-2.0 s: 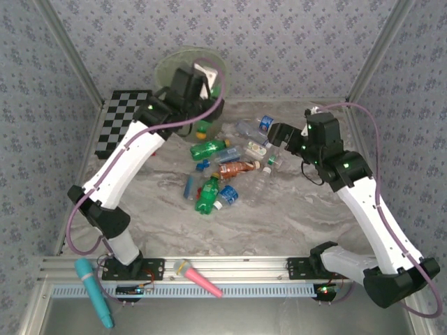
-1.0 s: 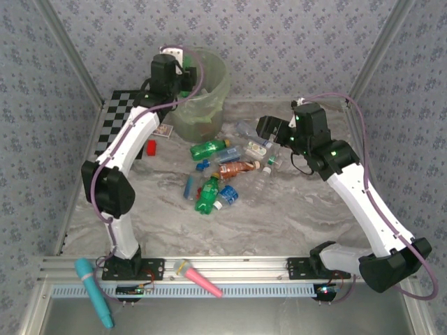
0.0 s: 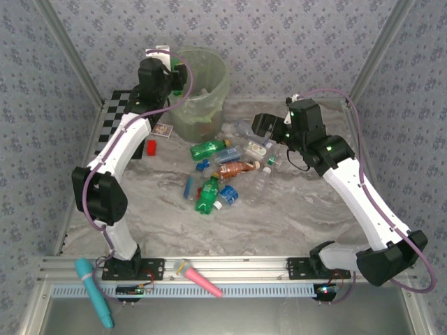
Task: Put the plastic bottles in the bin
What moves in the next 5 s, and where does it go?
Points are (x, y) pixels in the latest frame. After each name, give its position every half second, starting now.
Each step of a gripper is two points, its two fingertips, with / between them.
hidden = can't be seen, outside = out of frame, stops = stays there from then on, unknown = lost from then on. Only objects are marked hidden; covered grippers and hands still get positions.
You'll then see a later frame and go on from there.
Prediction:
green plastic bottle: (177, 76) (182, 89) hidden hidden (198, 98) stops
blue-label bottle with white cap: (231, 193) (231, 193) (231, 193) (231, 193) (231, 193) (231, 193) (231, 193) (231, 193) (230, 193) (220, 159) (207, 125)
clear bottle with white cap: (258, 186) (258, 186) (258, 186) (258, 186) (258, 186) (258, 186) (261, 188) (266, 190) (270, 192) stops
robot's left gripper: (164, 66)/(179, 65) (159, 68)/(186, 68) (162, 70)/(188, 69) (184, 89)/(210, 91) (189, 147)/(211, 151) (208, 176)/(225, 183) (227, 177)/(241, 187) (229, 185)/(242, 195) (229, 187)/(240, 195) (223, 160)/(236, 167) (198, 105)/(213, 108)
robot's right gripper: (258, 121)/(283, 129) (257, 122)/(282, 129) (257, 122)/(282, 129) (273, 130)/(295, 141) (258, 146)/(281, 155) (257, 151)/(281, 158) (271, 157)/(295, 166) (275, 158)/(300, 167) (279, 158)/(303, 168) (278, 153)/(301, 164) (258, 134)/(282, 140)

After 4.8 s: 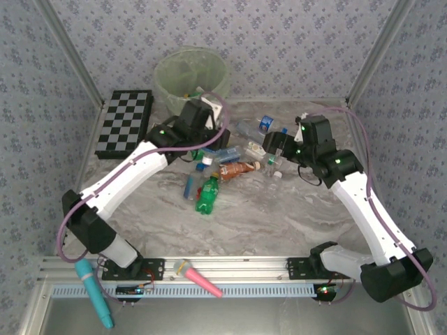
blue-label bottle with white cap: (214, 139) (197, 104) (181, 70) (186, 82) (192, 94) (199, 117) (200, 121) stops
robot's left gripper: (210, 130)/(224, 134) (176, 72)/(192, 73) (170, 58)/(184, 57) (175, 66)/(189, 67) (173, 71)/(197, 73) (171, 74)/(196, 75) (180, 83)/(205, 85) (223, 118)/(245, 123) (256, 158)/(276, 165) (260, 179)/(278, 188) (260, 188)/(273, 195)
robot's right gripper: (268, 142)/(291, 150) (252, 131)/(276, 136) (247, 127)/(272, 132) (247, 125)/(271, 130) (246, 125)/(271, 130) (246, 125)/(271, 130) (259, 133)/(283, 141) (278, 156)/(301, 167) (304, 165)/(327, 180) (307, 168)/(329, 184) (306, 167)/(329, 184)

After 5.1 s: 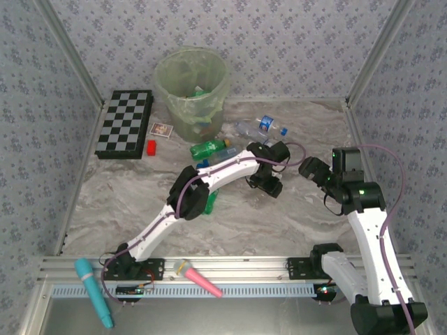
clear bottle with white cap: (268, 191) (266, 166) (229, 109) (184, 69) (173, 59) (181, 79) (184, 103) (180, 101) stops
robot's left gripper: (260, 188)/(272, 194) (258, 159)/(271, 165) (223, 104)/(237, 106) (173, 67)/(187, 63) (161, 59)/(175, 55) (158, 62)/(181, 54) (159, 63)/(182, 54) (156, 74)/(181, 66) (159, 136)/(181, 130) (179, 172)/(199, 170) (184, 185)/(200, 184)
robot's right gripper: (306, 167)/(329, 183) (298, 157)/(321, 171) (269, 134)/(295, 141) (255, 131)/(281, 136) (254, 131)/(281, 136) (253, 131)/(280, 135) (253, 131)/(280, 136) (251, 132)/(278, 136) (246, 136)/(273, 138) stops

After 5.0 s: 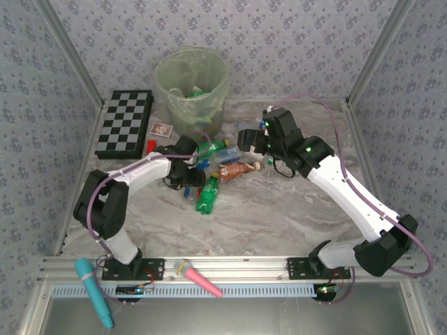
clear bottle with blue and red label: (195, 184) (193, 182) (188, 166) (181, 115) (179, 59) (184, 53) (190, 59) (191, 61) (194, 78) (189, 84) (189, 83)
robot's left gripper: (184, 185)/(200, 184) (186, 187)/(198, 187) (183, 173)/(194, 173) (174, 123)/(186, 120) (175, 66)/(185, 61) (184, 66)/(192, 59) (187, 65)/(193, 56) (187, 66)/(190, 55) (188, 72)/(194, 47) (184, 71)/(193, 46) (182, 74)/(201, 55)
robot's right gripper: (244, 138)/(271, 140) (244, 138)/(271, 140) (243, 138)/(269, 140) (233, 132)/(258, 132) (234, 128)/(260, 127) (241, 125)/(268, 125) (242, 125)/(269, 126) (244, 126)/(271, 127) (244, 126)/(271, 127) (244, 128)/(271, 129) (244, 131)/(271, 132)

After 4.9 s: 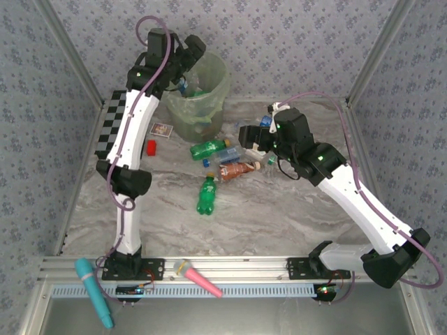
green plastic bottle: (207, 195) (207, 195) (207, 195) (206, 195) (205, 193) (205, 182) (201, 129) (187, 86) (180, 68) (179, 71) (183, 78)
robot's left gripper: (181, 68)/(198, 47) (183, 120)/(205, 111) (184, 168)/(206, 166) (192, 191)/(213, 192) (197, 203)/(212, 206) (195, 194)/(209, 196) (195, 142)/(208, 137) (192, 86)/(198, 73) (190, 82)/(191, 68) (191, 81)/(190, 65) (192, 83)/(189, 59)
robot's right gripper: (244, 131)/(271, 131) (242, 135)/(269, 135) (237, 139)/(263, 138) (236, 139)/(262, 138) (236, 139)/(262, 139) (237, 139)/(263, 138) (237, 137)/(263, 136) (237, 136)/(263, 134) stops

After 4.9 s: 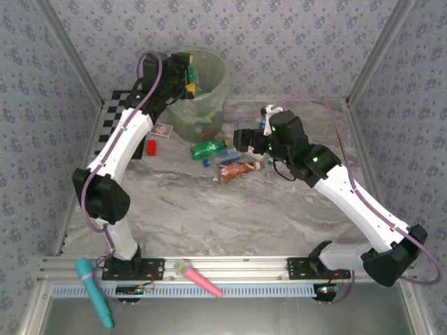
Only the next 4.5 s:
green plastic bottle: (182, 76) (188, 85) (193, 93) stops
brown-label bottle: (237, 170) (237, 170) (237, 170) (237, 170) (237, 170) (237, 171) (236, 172) (236, 173) (237, 177) (239, 184)
robot's left gripper: (192, 84)/(189, 60) (192, 78)/(189, 53) (188, 84)/(191, 59) (188, 97)/(205, 76) (185, 122)/(206, 109) (179, 125)/(201, 112) (174, 127)/(195, 113) (171, 129)/(193, 115) stops
robot's right gripper: (238, 134)/(265, 132) (239, 134)/(265, 132) (241, 134)/(267, 134) (261, 128)/(285, 135) (261, 143)/(283, 147) (260, 155)/(280, 158) (253, 168)/(269, 168) (256, 165)/(269, 165) (258, 166)/(268, 166) (262, 164)/(270, 163)

